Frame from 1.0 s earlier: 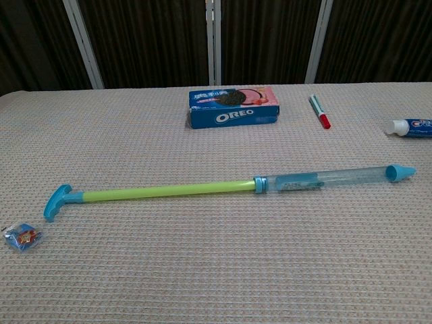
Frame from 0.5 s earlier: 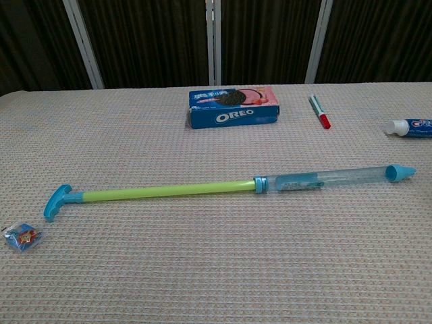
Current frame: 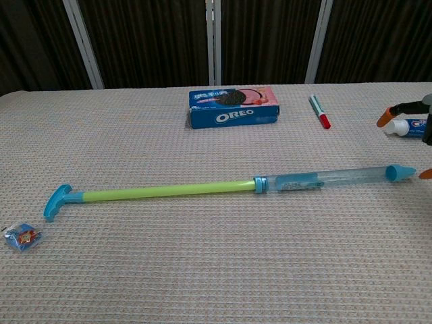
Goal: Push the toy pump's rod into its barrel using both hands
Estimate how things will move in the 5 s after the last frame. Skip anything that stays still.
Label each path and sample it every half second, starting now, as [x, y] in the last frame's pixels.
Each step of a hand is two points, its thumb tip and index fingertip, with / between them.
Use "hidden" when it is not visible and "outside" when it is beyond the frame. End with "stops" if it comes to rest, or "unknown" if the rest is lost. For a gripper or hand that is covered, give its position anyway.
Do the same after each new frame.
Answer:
green and blue toy pump: [229, 187] [229, 187] [229, 187] [230, 187] [232, 188] [232, 189] [230, 190] [231, 189] [234, 185] [238, 170] [242, 167]
left robot hand: outside outside outside outside outside [40, 189]/[57, 160] [66, 200]/[77, 184] [72, 203]/[81, 190] [73, 197]/[81, 186] [83, 178]/[90, 168] [105, 177]/[111, 166]
right robot hand: [420, 176]/[378, 126] [385, 179]/[363, 155] [375, 183]/[360, 165] [373, 184]/[362, 170] [375, 185]/[366, 171] [377, 186]/[367, 172] [374, 185]/[365, 172] [375, 185]/[367, 171] [377, 182]/[368, 168] [370, 172]/[361, 158] [352, 168]/[344, 153]

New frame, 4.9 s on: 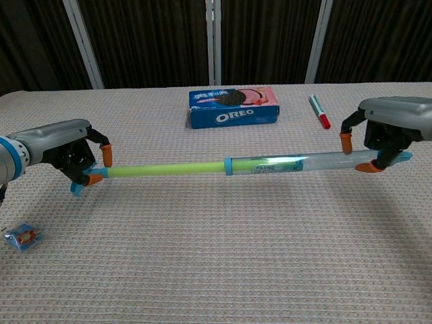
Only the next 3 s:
green and blue toy pump: [242, 167] [243, 166] [245, 166] [248, 166] [243, 184] stops
left robot hand: [102, 177]/[108, 167] [119, 175]/[125, 165] [141, 174]/[147, 163] [150, 175]/[155, 165] [123, 179]/[141, 118] [73, 156]/[90, 84] outside
right robot hand: [356, 167]/[348, 153] [339, 169]/[332, 154] [320, 169]/[314, 154] [315, 169]/[308, 154] [334, 179]/[300, 112] [373, 161]/[340, 89] outside

